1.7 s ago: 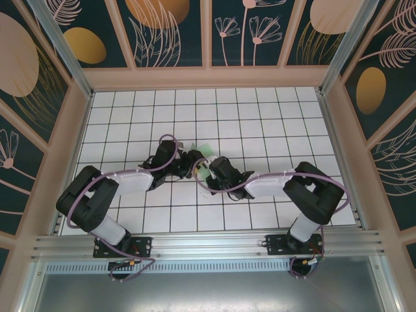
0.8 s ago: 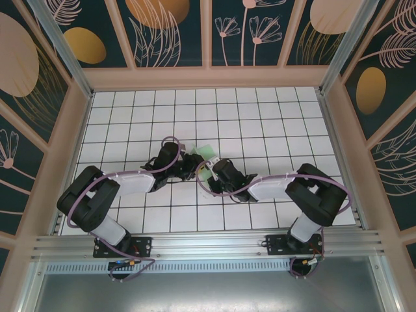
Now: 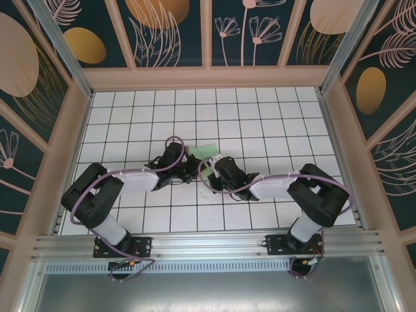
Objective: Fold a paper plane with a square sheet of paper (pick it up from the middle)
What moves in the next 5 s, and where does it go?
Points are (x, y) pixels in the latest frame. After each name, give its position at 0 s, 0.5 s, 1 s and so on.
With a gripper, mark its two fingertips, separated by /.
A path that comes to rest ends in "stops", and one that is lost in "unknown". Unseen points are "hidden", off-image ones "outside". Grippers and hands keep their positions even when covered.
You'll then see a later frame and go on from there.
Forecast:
light green folded paper: (204, 159) (211, 158) (218, 157) (220, 157) (220, 156) (220, 155) (220, 153) stops
robot's left gripper: (205, 169)/(206, 168) (207, 167)/(209, 166) (210, 162)/(213, 160) (214, 159)/(217, 157) (219, 155)/(222, 155) (221, 157)/(222, 157) (219, 155)/(221, 154) (218, 156)/(220, 155) (218, 155)/(220, 155) (218, 155)/(221, 154) (214, 155)/(220, 154)
robot's right gripper: (211, 176)/(211, 176) (218, 170)/(221, 169) (230, 158)/(233, 158) (228, 158)/(230, 158) (228, 159)/(229, 159) (227, 158)/(228, 158) (225, 157)/(225, 157) (225, 152)/(226, 152) (219, 163)/(220, 164) stops

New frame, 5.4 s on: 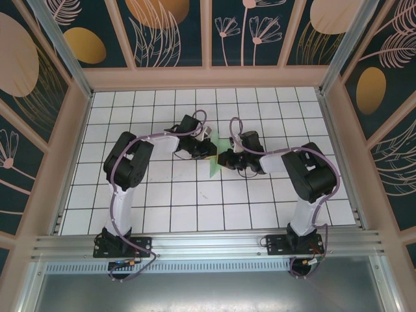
light green folded paper: (218, 152) (213, 155) (212, 171) (210, 172) (210, 171) (210, 171) (213, 170) (215, 168) (215, 167) (216, 165) (217, 162)
robot's left gripper: (215, 155)/(217, 154) (207, 157)/(208, 157) (205, 172)/(206, 171) (202, 175)/(203, 174) (204, 173)/(207, 171) (207, 173)/(209, 172) (211, 175)/(213, 174) (215, 173)/(217, 172) (213, 173)/(217, 170) (214, 171)/(215, 170) (215, 167)/(215, 166)
robot's right gripper: (217, 161)/(218, 162) (221, 160)/(223, 161) (217, 169)/(219, 170) (214, 174)/(216, 174) (214, 173)/(216, 173) (215, 172)/(216, 173) (217, 180)/(221, 180) (215, 182)/(220, 182) (219, 181)/(219, 181) (217, 180)/(220, 179) (225, 173)/(226, 174)

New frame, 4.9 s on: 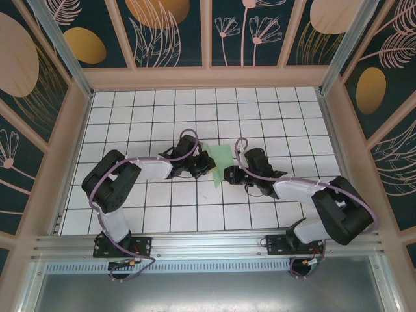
robot's right gripper: (223, 173)/(225, 173) (223, 164)/(224, 164) (219, 160)/(220, 160) (218, 158)/(218, 158) (216, 157)/(217, 157) (216, 157)/(217, 157) (216, 157)/(216, 157) (216, 157)/(216, 157) (216, 160)/(216, 160) (219, 171)/(220, 171) (215, 173)/(215, 173)

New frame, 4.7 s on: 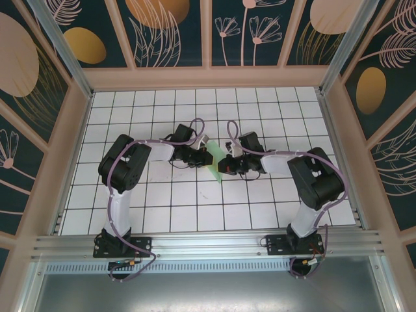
light green folded paper: (214, 159) (214, 159) (214, 159) (214, 159) (213, 159) (213, 158) (211, 157) (206, 160) (208, 158) stops
robot's left gripper: (213, 164)/(214, 164) (213, 164)/(214, 164) (213, 163)/(214, 163) (212, 162)/(212, 162) (211, 162)/(212, 162) (211, 161)/(211, 161) (210, 161)/(210, 161) stops
robot's right gripper: (217, 170)/(217, 170) (215, 174)/(215, 174) (215, 175)/(216, 175) (215, 171)/(215, 171) (214, 170)/(215, 170) (214, 174)/(215, 174) (213, 175)/(214, 176) (214, 159)/(215, 160) (211, 160)/(211, 160) stops

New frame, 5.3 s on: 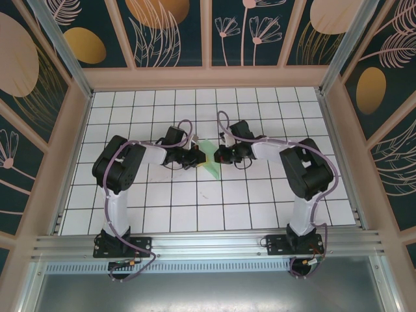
light green folded paper: (208, 157) (208, 157) (208, 157) (208, 157) (207, 157) (206, 157) (207, 154) (209, 152) (210, 150) stops
robot's left gripper: (207, 162)/(207, 161) (207, 162)/(207, 161) (207, 162)/(207, 161) (207, 161)/(207, 161) (206, 161)/(206, 161) (199, 149)/(203, 147) (200, 152)/(201, 152) (204, 149)/(204, 149) stops
robot's right gripper: (214, 160)/(215, 160) (215, 169)/(216, 169) (213, 171)/(214, 171) (212, 173)/(212, 173) (211, 175)/(211, 175) (209, 174)/(210, 174) (209, 173)/(209, 173) (209, 171)/(209, 172) (211, 168)/(212, 168) (216, 156)/(217, 156) (214, 157)/(215, 157)

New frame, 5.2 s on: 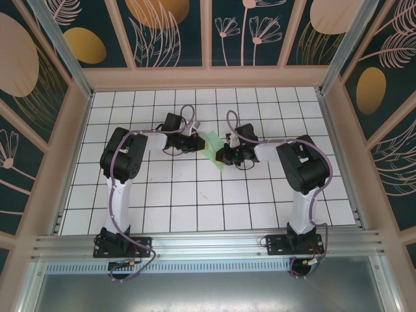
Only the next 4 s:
robot's left gripper: (206, 147)/(207, 147) (200, 140)/(203, 139) (208, 142)/(208, 142) (212, 148)/(213, 148) (212, 144)/(213, 144) (213, 142)/(215, 142) (213, 140)/(215, 139) (211, 135)/(212, 134) (206, 142)/(208, 142)
robot's right gripper: (215, 159)/(216, 160) (215, 161)/(216, 161) (215, 160)/(216, 161) (215, 160)/(215, 161) (215, 160)/(215, 160) (216, 162)/(216, 162) (217, 165)/(218, 165) (219, 166)/(219, 166) (210, 148)/(210, 148)

